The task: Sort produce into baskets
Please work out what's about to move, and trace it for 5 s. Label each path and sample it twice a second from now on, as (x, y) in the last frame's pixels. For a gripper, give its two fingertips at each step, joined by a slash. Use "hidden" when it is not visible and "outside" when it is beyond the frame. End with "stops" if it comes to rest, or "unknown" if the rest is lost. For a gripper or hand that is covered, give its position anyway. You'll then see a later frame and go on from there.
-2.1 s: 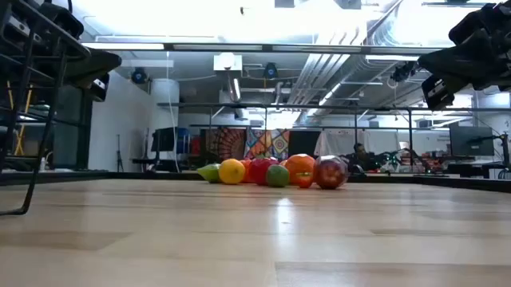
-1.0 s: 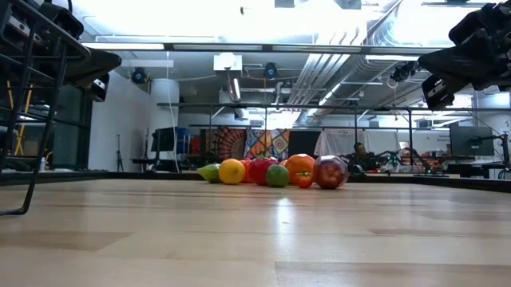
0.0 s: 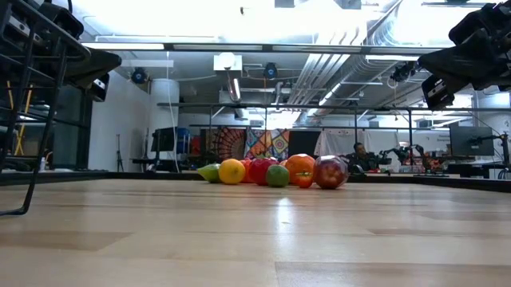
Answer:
robot's left gripper: (119, 61)/(119, 61) (119, 61)/(119, 61) (136, 21)/(136, 21) (193, 55)/(193, 55) (223, 88)/(223, 87) (232, 92)/(237, 87) (223, 134)/(238, 132) (212, 150)/(230, 151) (237, 115)/(256, 113) (221, 143)/(241, 149) (212, 155)/(234, 161)

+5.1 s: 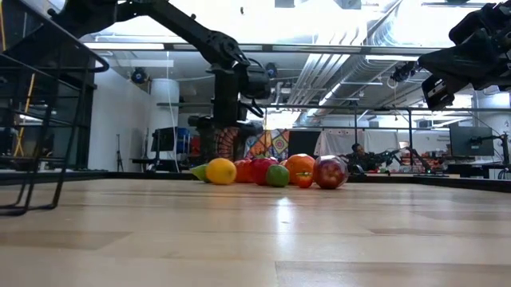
green corn cob: (209, 173) (209, 173) (209, 173) (208, 173) (209, 173) (209, 173) (209, 172) (208, 172) (213, 173) (210, 169) (190, 115)
black wire basket: (42, 112) (45, 113) (48, 114) (49, 115) stops
robot's left gripper: (213, 155)/(235, 160) (213, 155)/(229, 162) (208, 156)/(222, 164) (209, 159)/(224, 167) (211, 160)/(226, 169) (214, 157)/(227, 166) (197, 143)/(213, 146) (203, 167)/(220, 170) (208, 167)/(227, 169) (205, 172)/(221, 177) (203, 119)/(209, 119)

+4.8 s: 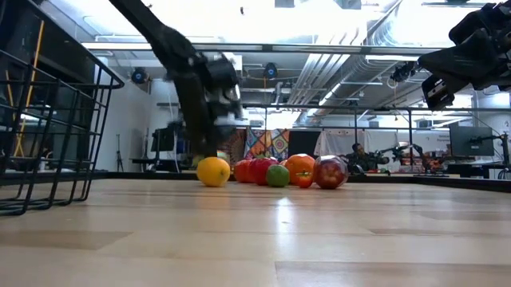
green corn cob: (206, 163) (166, 42) hidden hidden hidden hidden hidden hidden hidden hidden hidden
robot's left gripper: (206, 156)/(212, 158) (176, 50)/(177, 42) outside outside outside (259, 38)/(268, 15) (234, 27)/(240, 6) (194, 46)/(202, 29) (183, 52)/(190, 38) (182, 53)/(191, 38) (187, 44)/(193, 23)
robot's right gripper: (420, 64)/(420, 64) (420, 64)/(420, 64) (420, 64)/(420, 64) (420, 64)/(420, 64) (420, 64)/(420, 64) (406, 17)/(406, 17) (356, 55)/(356, 56) (306, 95)/(325, 103) (330, 131)/(358, 134) (321, 153)/(354, 156) (320, 173)/(354, 179)

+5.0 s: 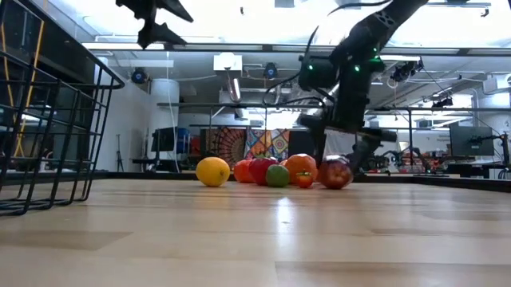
dark red apple: (335, 172) (350, 137) hidden hidden hidden hidden hidden hidden hidden hidden hidden
red bell pepper: hidden (331, 171) (331, 171) (331, 171) (331, 171) (331, 171) (331, 171) (331, 171) (331, 170) (333, 170) (338, 142)
robot's left gripper: (187, 44)/(193, 23) (183, 28)/(187, 1) (203, 47)/(208, 26) (216, 57)/(221, 38) stops
robot's right gripper: (320, 173)/(354, 179) (332, 165)/(356, 168) (450, 25)/(459, 63) outside outside outside (368, 70)/(402, 88) (328, 139)/(357, 145) (315, 153)/(337, 152) (319, 174)/(341, 173) (336, 162)/(347, 161)

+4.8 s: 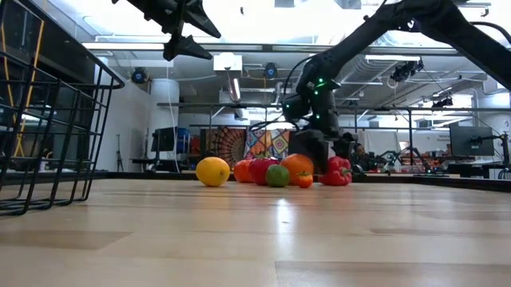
yellow lemon: (213, 171) (213, 171) (213, 171) (213, 171) (213, 171) (213, 171) (213, 171) (213, 171) (213, 171) (213, 171) (231, 172)
red bell pepper: (335, 171) (343, 98) (272, 47) (195, 5) (107, 4) (102, 1) (100, 3) hidden hidden hidden hidden
robot's left gripper: (212, 58)/(220, 39) (206, 65)/(211, 47) (200, 66)/(205, 45) (202, 65)/(209, 44) (188, 63)/(190, 46) (173, 23)/(174, 0) (175, 14)/outside (175, 18)/outside (194, 47)/(202, 28) (207, 129)/(192, 131) (224, 165)/(207, 172)
robot's right gripper: (327, 175)/(344, 173) (340, 95)/(350, 100) (314, 16)/(322, 34) outside/(183, 7) outside/(112, 23) outside/(111, 11) outside/(111, 13) outside/(123, 17) (278, 21)/(280, 54) outside/(363, 52) outside/(363, 50)

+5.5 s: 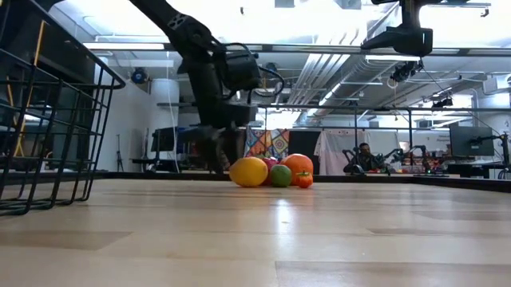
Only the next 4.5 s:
yellow lemon: (248, 172) (248, 172) (246, 172) (242, 173) (264, 133) (330, 32) (404, 22) (448, 12) (468, 10) hidden
robot's left gripper: (234, 166)/(221, 174) (241, 142)/(230, 148) (261, 159)/(245, 172) (259, 172)/(247, 184) (248, 161)/(244, 167) (334, 18)/(340, 0) (434, 17)/outside outside outside outside
robot's right gripper: outside/(363, 49) outside/(363, 50) outside/(363, 49) outside/(363, 50) outside/(361, 47) outside outside outside stops

